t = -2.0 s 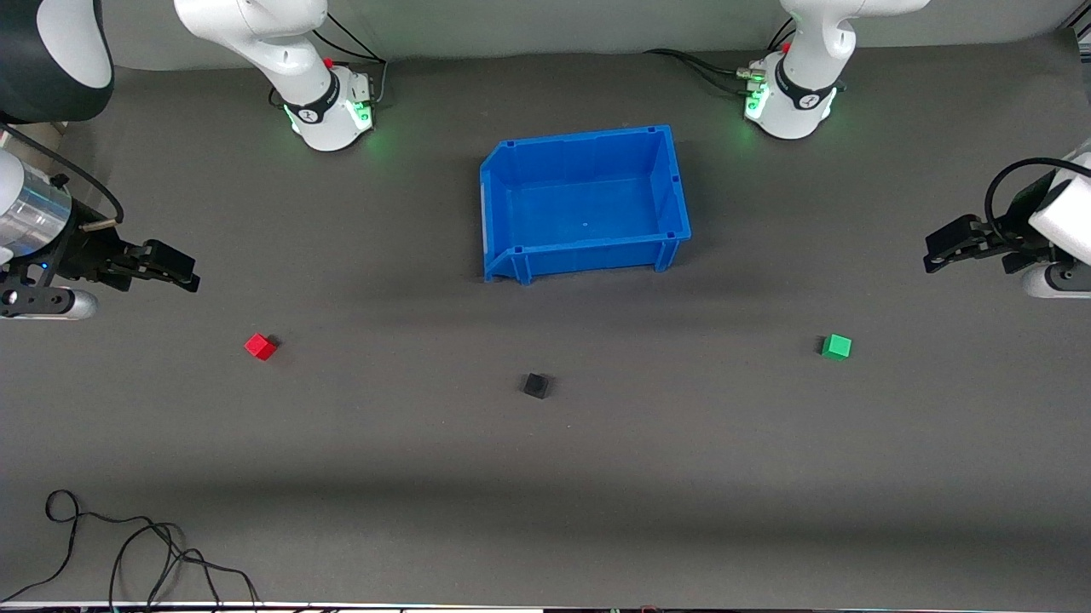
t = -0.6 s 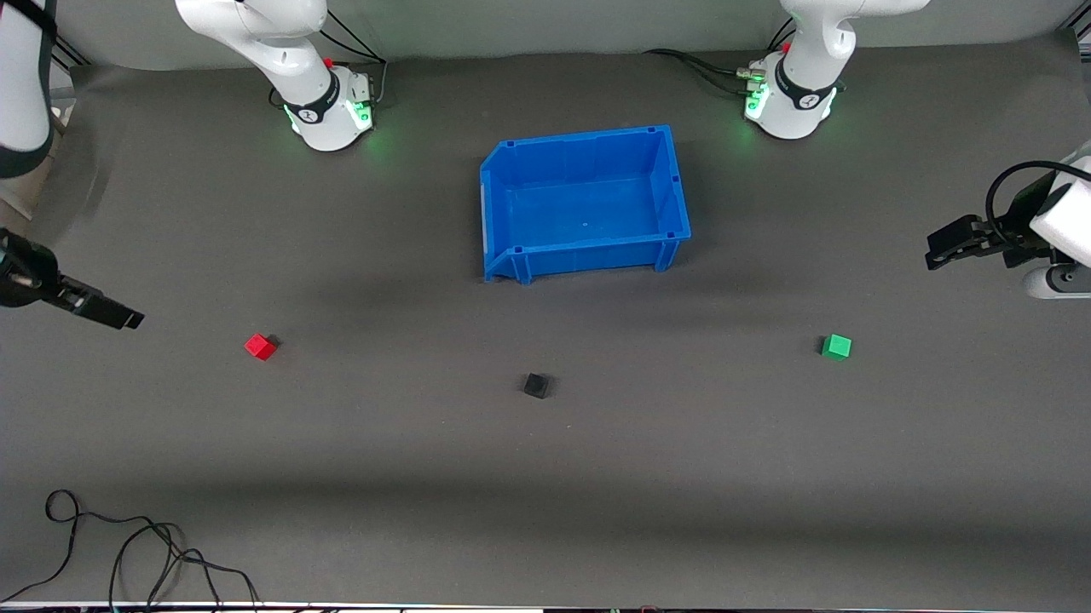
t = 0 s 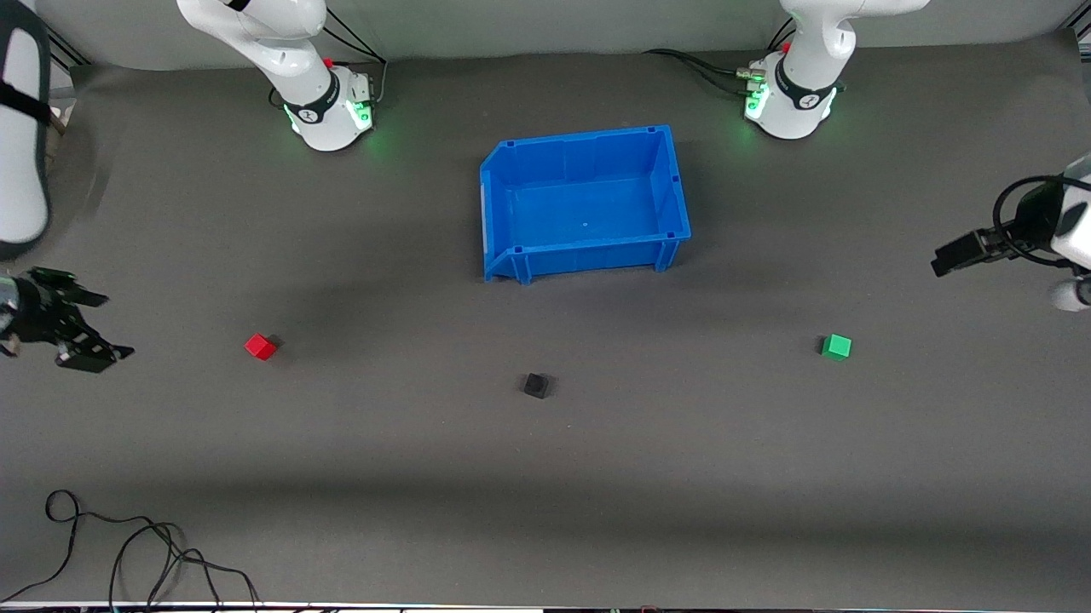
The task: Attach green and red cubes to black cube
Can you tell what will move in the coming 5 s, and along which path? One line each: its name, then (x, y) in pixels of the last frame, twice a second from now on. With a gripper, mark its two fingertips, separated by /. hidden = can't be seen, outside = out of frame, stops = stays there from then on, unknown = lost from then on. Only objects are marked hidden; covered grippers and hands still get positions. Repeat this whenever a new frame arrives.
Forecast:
red cube: (261, 347) (261, 347) (261, 347) (261, 347) (261, 347) (260, 348) (277, 352) (340, 362) (408, 374) (477, 387) (526, 393)
green cube: (835, 347) (835, 347) (835, 347) (835, 347) (835, 347) (835, 347) (835, 347) (832, 353) (822, 367) (811, 382) (795, 393)
robot's left gripper: (938, 269)/(1004, 254) (942, 291)/(967, 236) (950, 299)/(949, 236) (923, 309)/(921, 254) (884, 324)/(888, 277) (859, 349)/(864, 307) (851, 364)/(852, 321) (838, 362)/(839, 331) (840, 357)/(840, 340) (848, 386)/(846, 367) (787, 406)/(784, 386)
robot's right gripper: (105, 304)/(129, 351) (192, 327)/(197, 376) (239, 333)/(244, 375) (245, 338)/(268, 371) (237, 333)/(261, 361) (247, 339)/(260, 353) (253, 345)/(265, 359) (351, 355)/(359, 373) (453, 391)/(454, 411) (502, 398)/(500, 418) (519, 386)/(518, 405)

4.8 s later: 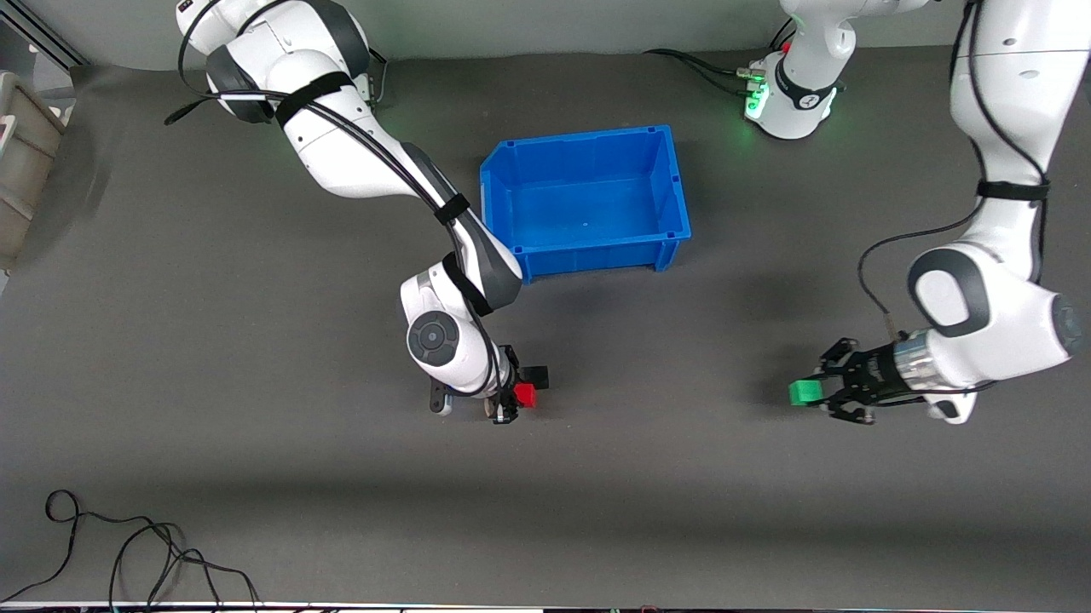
red cube: (523, 395) (530, 390) (539, 394) (561, 407) (585, 408) (599, 405) stops
black cube: (537, 376) (544, 372) (555, 378) (582, 394) (607, 398) (622, 393) stops
green cube: (805, 392) (774, 396) (734, 398) (704, 394) (684, 399) (654, 390) (651, 379) (640, 377) (629, 376) stops
robot's left gripper: (811, 404)/(807, 384) (770, 408)/(767, 389) (739, 411)/(736, 392) (704, 404)/(701, 386) (690, 409)/(682, 391) (659, 395)/(650, 379) (654, 386)/(644, 371) (640, 383)/(629, 369) (638, 381)/(627, 366) (661, 396)/(635, 359) (741, 397)/(733, 348)
robot's right gripper: (519, 386)/(518, 405) (524, 381)/(523, 401) (532, 382)/(530, 401) (561, 398)/(554, 417) (585, 398)/(577, 417) (599, 394)/(591, 412) (597, 393)/(589, 411) (599, 387)/(583, 418) (579, 381)/(565, 426) (505, 380)/(503, 429) (358, 364)/(378, 410)

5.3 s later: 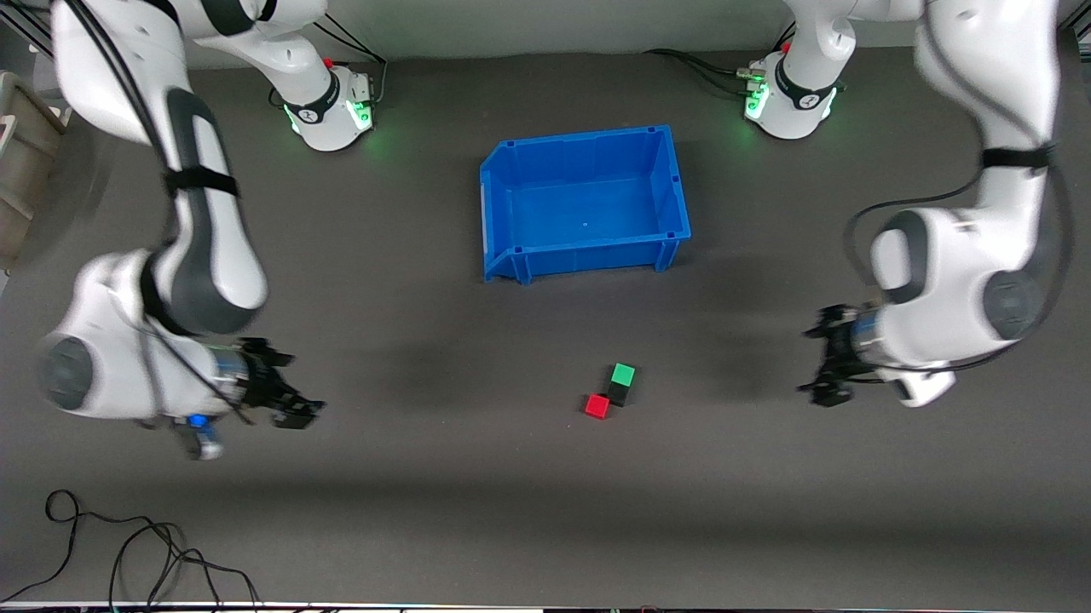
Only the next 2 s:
robot's left gripper: (806, 387)/(812, 337) (861, 347)/(896, 312) (892, 309)/(952, 301) (911, 281)/(978, 280) (904, 277)/(972, 278)
robot's right gripper: (288, 362)/(316, 404) (188, 335)/(229, 364) (129, 294)/(185, 306) (102, 270)/(168, 274) (82, 248)/(149, 249)

